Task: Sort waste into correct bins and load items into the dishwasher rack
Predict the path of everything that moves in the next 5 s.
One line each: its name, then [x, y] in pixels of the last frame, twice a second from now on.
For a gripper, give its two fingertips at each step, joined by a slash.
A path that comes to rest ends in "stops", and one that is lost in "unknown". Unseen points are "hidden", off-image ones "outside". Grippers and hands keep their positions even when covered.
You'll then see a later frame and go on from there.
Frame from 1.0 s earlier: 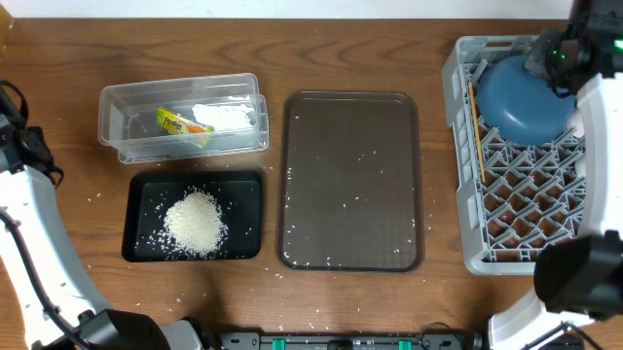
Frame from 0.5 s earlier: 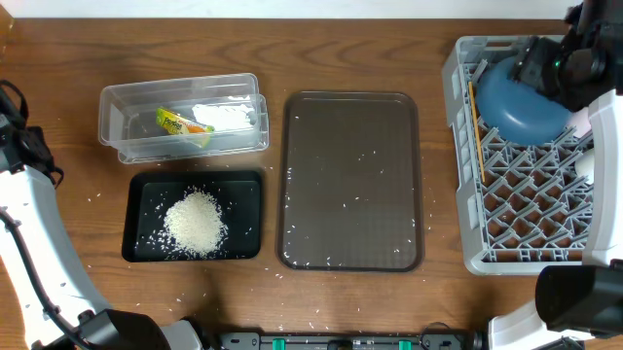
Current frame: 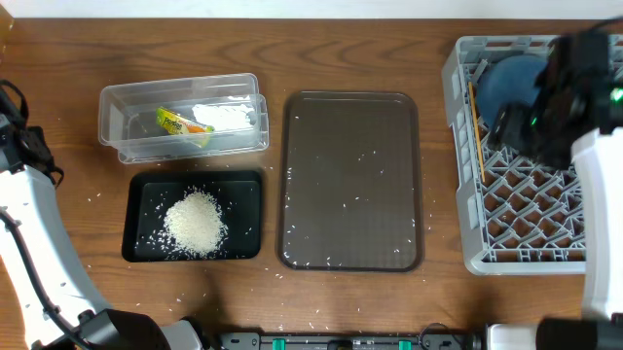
left gripper: [4, 144]/[37, 130] [4, 144]/[37, 130] [4, 144]/[37, 130] [4, 144]/[37, 130] [4, 144]/[37, 130] [4, 144]/[37, 130] [4, 144]/[37, 130] [4, 144]/[37, 130] [4, 144]/[37, 130] [18, 163]/[60, 154] [80, 178]/[120, 180]
right gripper: [494, 138]/[512, 107] [472, 174]/[491, 140] [457, 179]/[489, 156] [448, 174]/[497, 166] [445, 195]/[501, 190] [449, 200]/[507, 197] stops

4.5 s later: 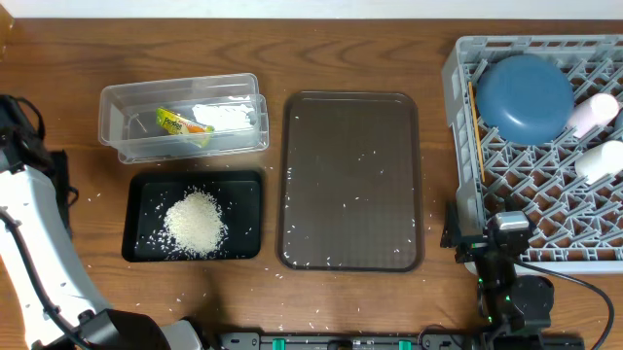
left gripper: [18, 163]/[60, 154] [80, 178]/[120, 180] [142, 192]/[179, 205] [159, 195]/[207, 196] [162, 199]/[214, 197] [165, 200]/[218, 197] stops

